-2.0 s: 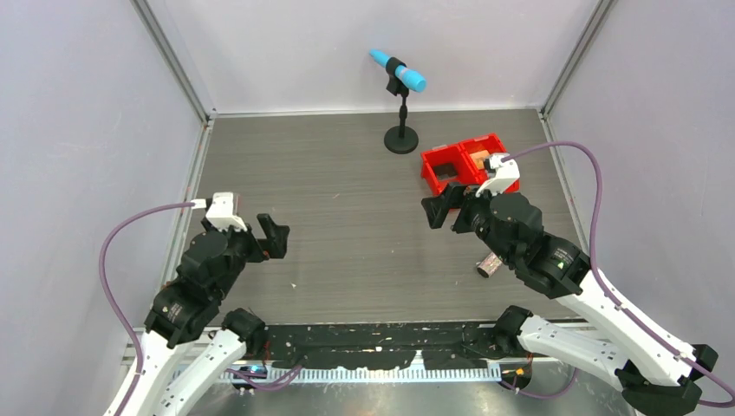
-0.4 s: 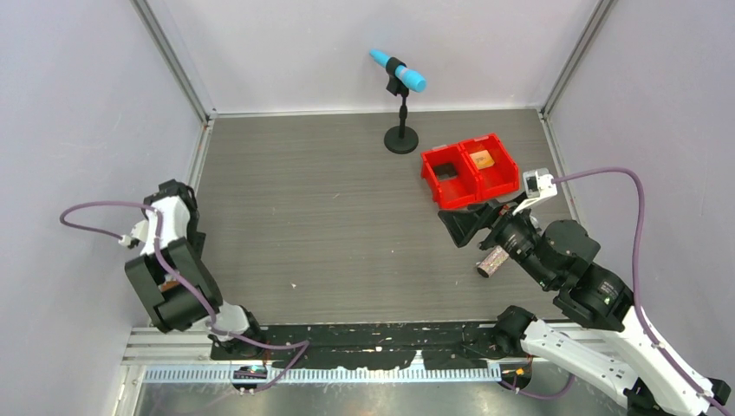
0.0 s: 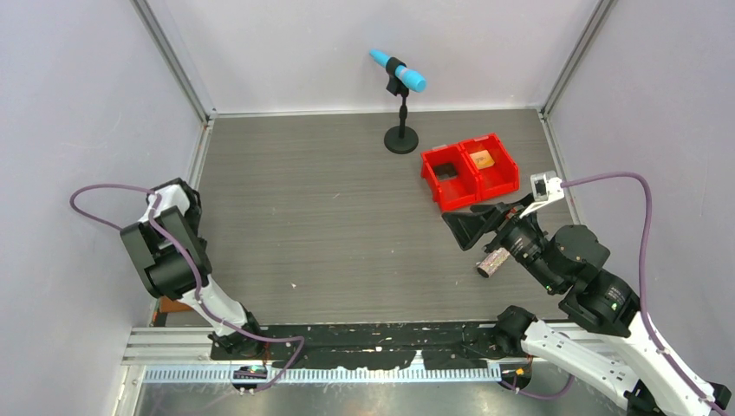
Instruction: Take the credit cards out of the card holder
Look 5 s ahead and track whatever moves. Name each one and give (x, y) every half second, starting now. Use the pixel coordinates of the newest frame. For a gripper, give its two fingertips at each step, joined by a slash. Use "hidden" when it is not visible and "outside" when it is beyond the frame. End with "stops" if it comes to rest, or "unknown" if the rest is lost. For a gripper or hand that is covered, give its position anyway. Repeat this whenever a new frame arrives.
robot's left gripper: (191, 284)/(196, 270) (191, 289)/(196, 274) (200, 299)/(200, 279) (201, 299)/(199, 276) (203, 287)/(202, 281) (186, 290)/(183, 271) (192, 296)/(191, 286) (198, 286)/(197, 285) (196, 289)/(196, 280) (180, 302)/(181, 285) (188, 310)/(189, 294)
robot's right gripper: (442, 211)/(469, 205) (445, 213)/(471, 205) (454, 215)/(479, 207) (463, 217)/(488, 209) (467, 216)/(492, 209) stops

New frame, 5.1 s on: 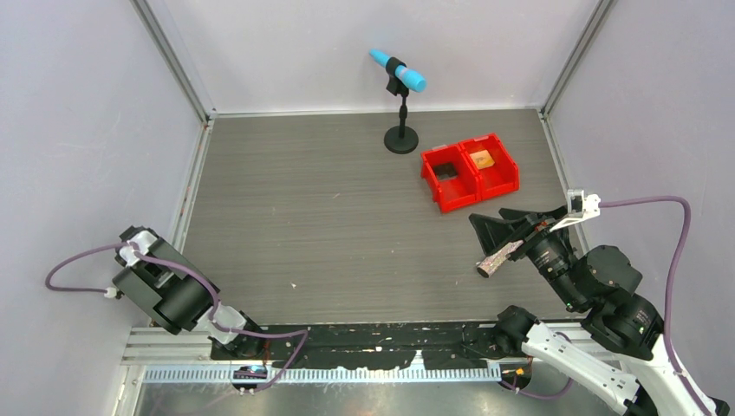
brown leather card holder: hidden hidden hidden hidden (174, 299) (166, 301) (161, 303) (161, 303) hidden hidden (243, 227)
robot's left gripper: (189, 309)/(190, 296) (191, 301)/(191, 301) (197, 288)/(197, 287) (167, 286)/(171, 268) (163, 301)/(177, 274) (162, 266)/(193, 257) (167, 282)/(193, 284) (164, 283)/(184, 286) (164, 289)/(179, 291) (183, 271)/(184, 272) (235, 214)/(237, 214)
robot's right gripper: (470, 213)/(498, 207) (470, 213)/(499, 208) (470, 213)/(499, 208) (470, 213)/(499, 208) (479, 213)/(508, 207) (500, 204)/(530, 197) (498, 200)/(531, 193) (504, 196)/(537, 189) (507, 193)/(540, 187) stops

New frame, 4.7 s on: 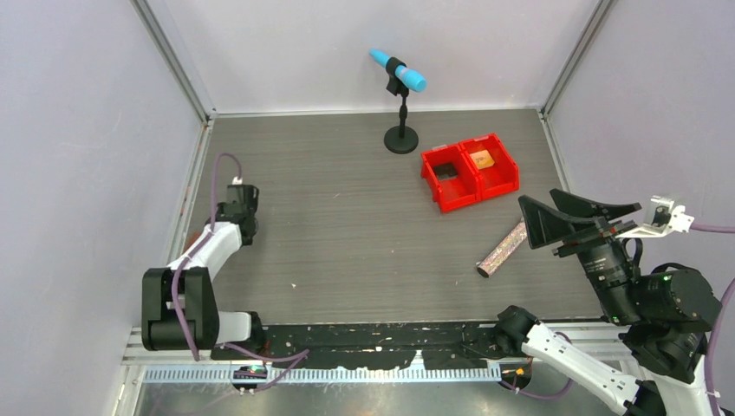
brown leather card holder: (200, 242) (283, 213) (331, 236) (354, 260) (351, 264) stops
robot's left gripper: (207, 240)/(208, 240) (282, 207)/(283, 208) (332, 256)/(334, 255) (330, 280)/(339, 277) (294, 261)/(323, 257) (296, 273)/(320, 267) (316, 262)/(338, 259) (330, 260)/(350, 259) (333, 264)/(350, 264) (335, 262)/(347, 264) (335, 261)/(344, 263)
robot's right gripper: (519, 192)/(549, 186) (495, 200)/(529, 194) (476, 218)/(512, 213) (460, 228)/(495, 225) (437, 231)/(464, 232) (394, 250)/(413, 254) (369, 254)/(384, 258) (360, 256)/(372, 261) (361, 259)/(366, 262) stops

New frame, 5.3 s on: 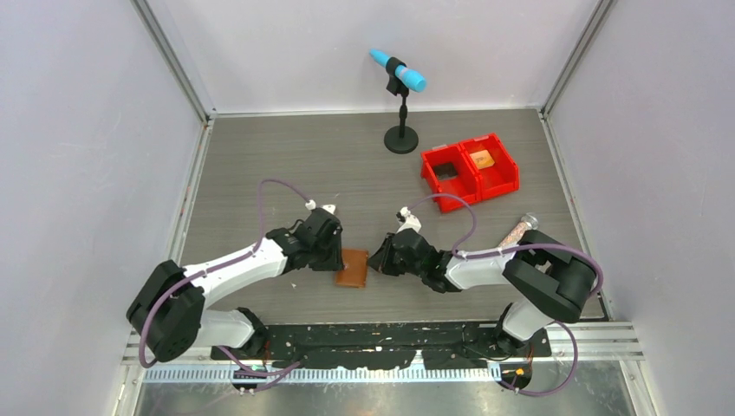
brown leather card holder: (353, 268) (352, 268) (351, 269) (350, 268) (353, 267) (363, 270) (367, 272) (369, 272) (369, 272) (368, 270) (365, 264)
robot's left gripper: (335, 265)/(342, 265) (338, 266)/(346, 266) (338, 263)/(351, 264) (342, 264)/(346, 265) (340, 265)/(341, 265) (340, 272)/(341, 272) (344, 275)/(345, 275) (347, 275)/(347, 275) (346, 276)/(347, 275) (344, 276)/(344, 276) (339, 278)/(339, 278)
robot's right gripper: (368, 262)/(369, 262) (372, 266)/(373, 266) (365, 268)/(375, 270) (360, 268)/(364, 269) (366, 266)/(367, 267) (377, 266)/(385, 266) (363, 272)/(392, 266) (357, 282)/(388, 273) (360, 283)/(391, 272) (364, 278)/(393, 268) (369, 267)/(395, 260)

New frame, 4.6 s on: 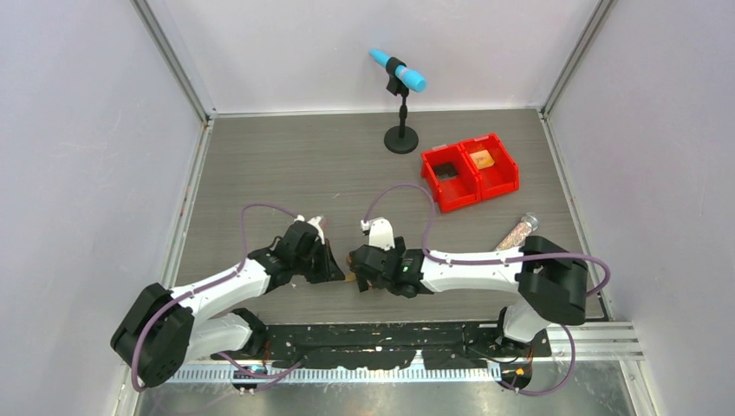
robot's left gripper: (342, 277)/(343, 276) (339, 278)/(339, 278) (332, 281)/(333, 281) (327, 277)/(327, 276) (325, 278)/(326, 277) (332, 279)/(333, 279) (335, 279)/(336, 279) (334, 279)/(335, 279) (331, 280)/(331, 280) stops
robot's right gripper: (364, 275)/(394, 266) (372, 265)/(396, 258) (389, 259)/(402, 256) (381, 261)/(392, 258) (385, 268)/(386, 268) (389, 276)/(401, 276) (361, 269)/(374, 265) (346, 285)/(360, 280) (350, 285)/(372, 278) (352, 284)/(375, 277) (357, 281)/(377, 275)

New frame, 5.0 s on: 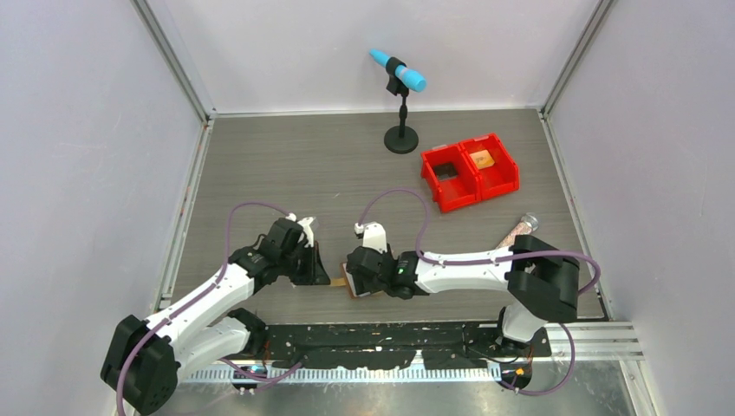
robot's left gripper: (328, 281)/(328, 281) (327, 281)/(328, 281) (326, 281)/(326, 281) (324, 282)/(325, 282) (323, 278)/(324, 278) (321, 279)/(323, 279) (326, 275)/(331, 274) (345, 274)/(349, 273) (348, 276)/(352, 275) (345, 279)/(349, 278) (343, 280)/(347, 279)
robot's right gripper: (358, 280)/(378, 274) (364, 276)/(384, 271) (372, 273)/(391, 268) (375, 275)/(393, 269) (373, 266)/(387, 262) (369, 260)/(383, 257) (362, 271)/(372, 268) (368, 268)/(379, 265) (355, 273)/(364, 270) (365, 273)/(374, 270) (376, 279)/(385, 276)

